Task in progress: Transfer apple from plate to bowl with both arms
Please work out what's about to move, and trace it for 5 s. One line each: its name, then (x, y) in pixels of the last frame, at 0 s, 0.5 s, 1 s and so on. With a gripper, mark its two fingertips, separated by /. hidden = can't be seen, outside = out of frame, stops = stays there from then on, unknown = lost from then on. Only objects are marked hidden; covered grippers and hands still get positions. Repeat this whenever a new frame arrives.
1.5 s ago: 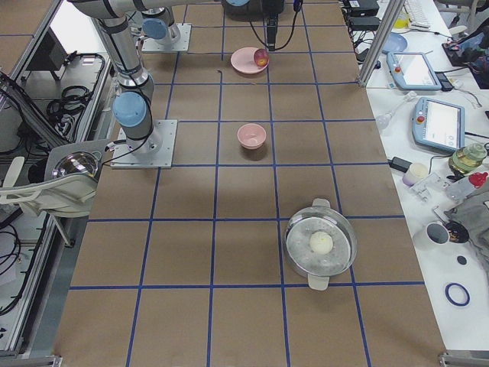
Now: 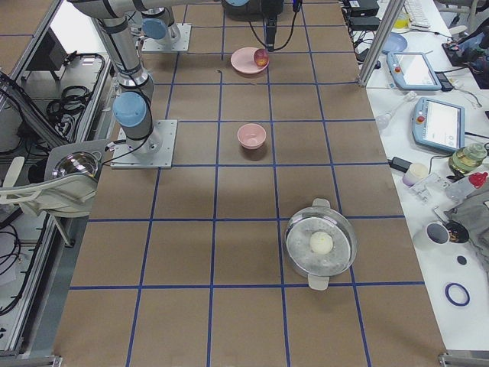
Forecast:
small pink bowl: (251, 136) (251, 136) (251, 136) (251, 136) (251, 136) (253, 136) (254, 136) (255, 135) (257, 117) (258, 100) (257, 94)
left gripper: (270, 51)/(270, 45) (270, 51)/(270, 45) (270, 63)/(270, 57) (267, 98)/(267, 91) (264, 133)/(264, 126) (261, 141)/(261, 135) (258, 145)/(258, 139) (255, 146)/(255, 142) (257, 129)/(257, 125) (258, 112)/(258, 108) (261, 105)/(261, 101)
right gripper: outside outside outside outside (272, 44)/(270, 34) (269, 50)/(268, 41) (266, 57)/(265, 49) (264, 64)/(263, 55) (264, 59)/(263, 50) (265, 53)/(264, 46) (264, 53)/(263, 45)

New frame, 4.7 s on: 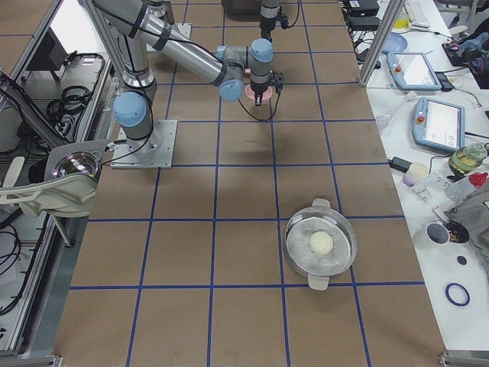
red apple: hidden hidden hidden hidden hidden (255, 84) (253, 90) (252, 94) stops
left gripper: (258, 106)/(258, 102) (263, 105)/(263, 100) (267, 105)/(267, 99) (272, 105)/(272, 97) (269, 79)/(269, 72) (267, 60)/(267, 53) stops
right gripper: (265, 51)/(264, 44) (263, 54)/(263, 46) (262, 57)/(261, 49) (260, 60)/(259, 52) (259, 75)/(258, 68) (258, 89)/(256, 81) (256, 95)/(254, 87) (254, 99)/(253, 90) outside outside outside

